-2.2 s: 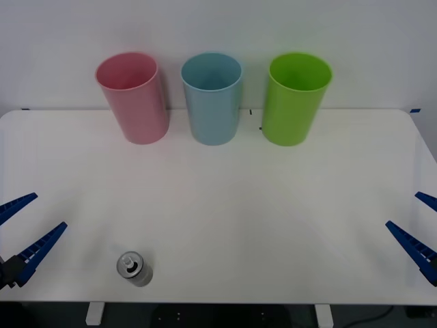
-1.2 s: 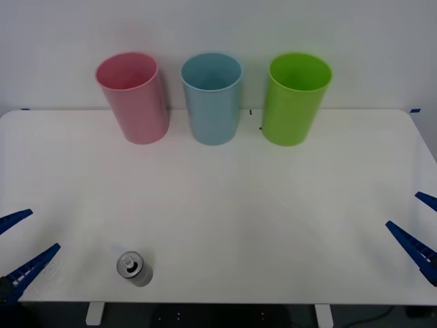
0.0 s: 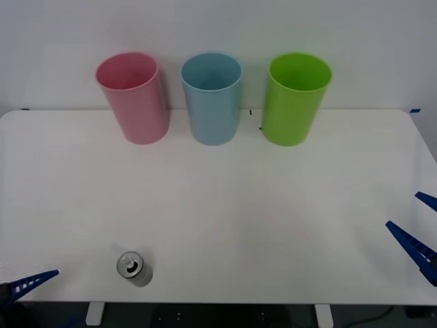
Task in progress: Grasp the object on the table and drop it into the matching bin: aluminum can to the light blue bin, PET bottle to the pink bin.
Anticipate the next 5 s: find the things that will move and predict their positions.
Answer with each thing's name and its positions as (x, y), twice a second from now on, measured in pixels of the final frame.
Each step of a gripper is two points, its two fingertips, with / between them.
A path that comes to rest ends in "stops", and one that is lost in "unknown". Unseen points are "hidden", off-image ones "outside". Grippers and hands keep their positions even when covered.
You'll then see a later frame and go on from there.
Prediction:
aluminum can: (135, 269) (135, 269) (135, 269) (135, 269) (135, 269) (135, 268) (136, 268) (129, 259) (118, 244) (105, 219) (98, 175)
robot's left gripper: (77, 315)/(54, 272) (98, 317)/(72, 276) (120, 303)/(94, 265) (140, 292)/(113, 255) (155, 283)/(129, 249) (162, 280)/(136, 245) (153, 267)/(143, 254) (147, 260)/(145, 257) (137, 243)/(135, 240) (115, 216)/(112, 214) (110, 166)/(108, 165)

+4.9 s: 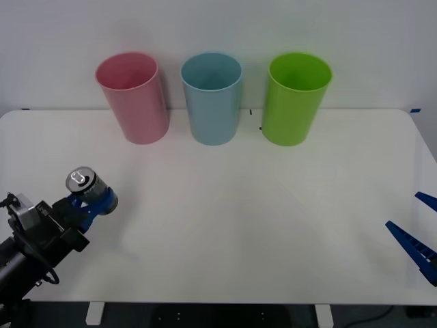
aluminum can: (92, 191) (114, 132) (138, 83) (164, 51) (186, 34) (194, 28) (200, 23) (205, 19) hidden hidden hidden
robot's left gripper: (107, 183)/(104, 181) (129, 124)/(127, 123) (151, 75)/(149, 74) (175, 43)/(173, 43) (196, 27)/(193, 27) (205, 23)/(201, 23) (208, 20)/(204, 20) (209, 15)/(205, 15) (223, 15)/(191, 14) (226, 17)/(185, 15) (197, 29)/(160, 28)

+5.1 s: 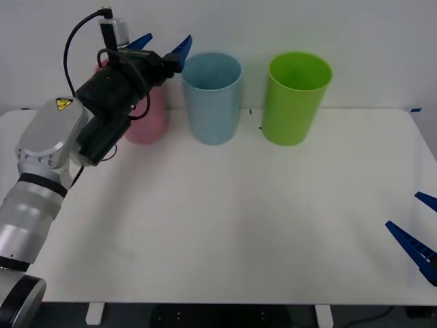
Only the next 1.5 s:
robot's left gripper: (185, 36)/(149, 34) (142, 74)/(108, 68) (97, 121)/(61, 105) (49, 166)/(14, 142)

